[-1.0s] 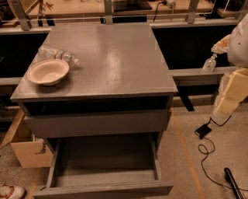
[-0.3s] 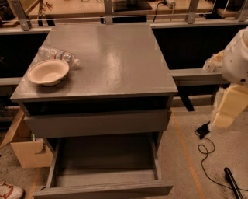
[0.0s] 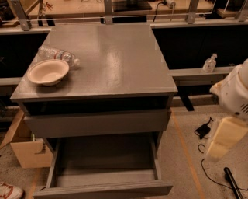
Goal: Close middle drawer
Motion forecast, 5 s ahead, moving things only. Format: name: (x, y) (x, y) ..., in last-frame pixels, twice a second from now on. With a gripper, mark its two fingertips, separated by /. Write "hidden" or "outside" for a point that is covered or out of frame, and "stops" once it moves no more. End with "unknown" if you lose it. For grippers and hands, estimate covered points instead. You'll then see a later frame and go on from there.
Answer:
robot gripper: (210, 162)/(205, 154) (207, 193)/(202, 185) (207, 197)/(202, 193) (193, 197)/(189, 197) (176, 197)/(174, 197) (164, 197)/(161, 197) (157, 197)/(155, 197) (153, 197)/(151, 197) (153, 197)/(151, 197) (146, 197)/(145, 197) (141, 197)/(139, 197)

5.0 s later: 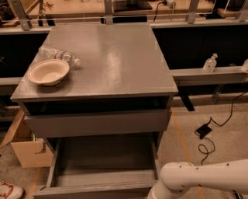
grey wooden drawer: (104, 166) (104, 166) (104, 164) (104, 161) (104, 157) (104, 154) (104, 150) (104, 146) (104, 144) (104, 142) (104, 140)
robot gripper: (141, 197)/(139, 197) (137, 197)/(136, 197) (136, 197)/(135, 197) (134, 195)/(134, 192) (132, 187)/(131, 185) (131, 180)/(130, 177) (131, 169)/(130, 167) (131, 163)/(131, 160) (131, 160)/(131, 157) (131, 156)/(132, 153) (132, 152)/(133, 150)

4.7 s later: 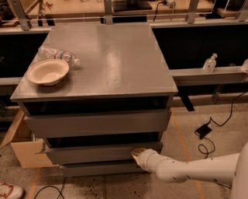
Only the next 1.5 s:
robot gripper: (131, 154)/(132, 152) (133, 151)/(134, 149) (137, 153)/(138, 150) (140, 155)/(141, 152)

